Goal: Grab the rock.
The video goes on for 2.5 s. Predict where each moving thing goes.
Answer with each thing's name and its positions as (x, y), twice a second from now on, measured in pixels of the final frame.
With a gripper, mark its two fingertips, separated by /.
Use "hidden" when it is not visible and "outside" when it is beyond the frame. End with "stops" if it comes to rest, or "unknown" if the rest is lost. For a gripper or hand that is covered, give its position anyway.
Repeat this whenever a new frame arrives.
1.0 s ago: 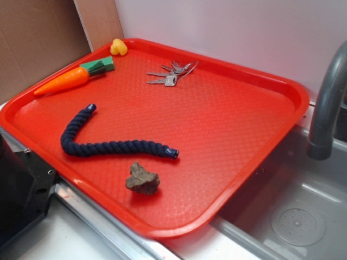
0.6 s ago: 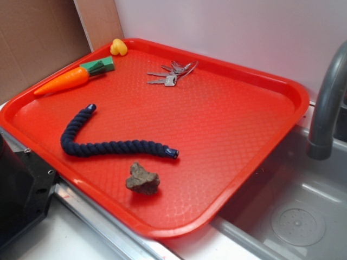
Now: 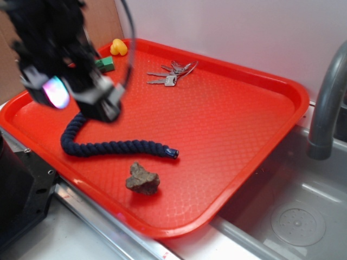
brown rock: (143, 180) (143, 180) (143, 180) (115, 138) (88, 96) (61, 54)
robot's right gripper: (64, 108)/(104, 118) (120, 162)/(159, 182) (121, 163)/(160, 182) (139, 182)/(176, 204) (141, 185)/(171, 204) (73, 89)/(105, 93)

